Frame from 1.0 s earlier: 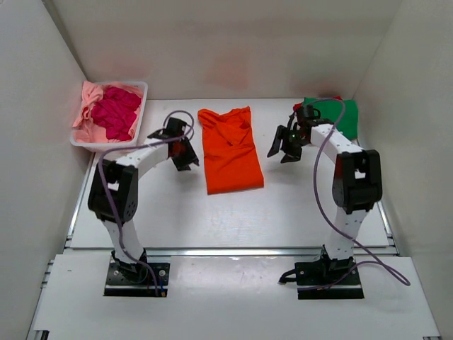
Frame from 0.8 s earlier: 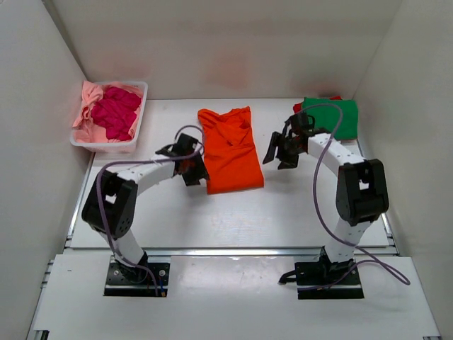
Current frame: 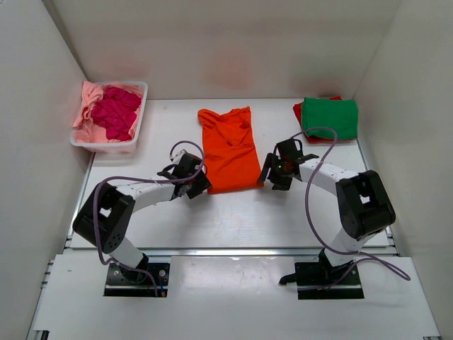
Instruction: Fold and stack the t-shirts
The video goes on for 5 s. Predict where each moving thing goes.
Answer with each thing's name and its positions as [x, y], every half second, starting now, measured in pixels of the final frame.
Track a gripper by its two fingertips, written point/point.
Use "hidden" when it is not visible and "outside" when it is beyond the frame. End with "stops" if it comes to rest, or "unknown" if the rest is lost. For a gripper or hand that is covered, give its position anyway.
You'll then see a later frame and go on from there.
orange t-shirt: [231, 152] [230, 152] [229, 162] [232, 194] [234, 187] [235, 178] [239, 173] [240, 168] [240, 166] [237, 166] [233, 166]
robot's left gripper: [202, 191]/[211, 185] [208, 192]/[217, 187] [208, 198]/[208, 198] [202, 232]/[202, 232] [207, 189]/[207, 189] [207, 161]/[207, 161] [207, 151]/[209, 150] [208, 140]/[211, 138] [223, 148]/[226, 148] [211, 164]/[212, 163] [210, 164]/[211, 164]
robot's right gripper: [258, 181]/[272, 187] [256, 183]/[264, 186] [256, 196]/[257, 197] [261, 238]/[262, 238] [268, 198]/[270, 198] [264, 167]/[266, 167] [268, 157]/[270, 157] [255, 136]/[263, 140] [269, 134]/[284, 140] [258, 154]/[275, 159] [234, 161]/[250, 164]

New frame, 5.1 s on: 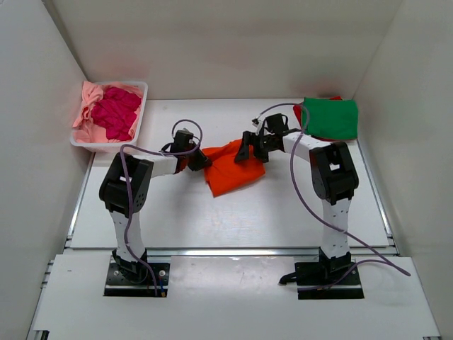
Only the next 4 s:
orange t-shirt: [233, 166] [246, 151] [301, 108] [312, 111] [323, 110] [328, 110] stops
robot's left gripper: [210, 164]/[211, 164] [207, 157]/[208, 156] [202, 143]/[203, 142] [201, 160]/[202, 159] [201, 167]/[201, 165] [200, 168]/[201, 167] [201, 168]/[201, 167] [191, 182]/[204, 168] [188, 173]/[208, 169]
robot's right gripper: [235, 162]/[247, 164] [248, 144]/[250, 145] [301, 105]/[303, 104] [318, 108]/[321, 108] [333, 108]/[337, 108] [343, 109]/[347, 109] [339, 109]/[364, 108] [329, 109]/[358, 114] [297, 161]/[323, 167]

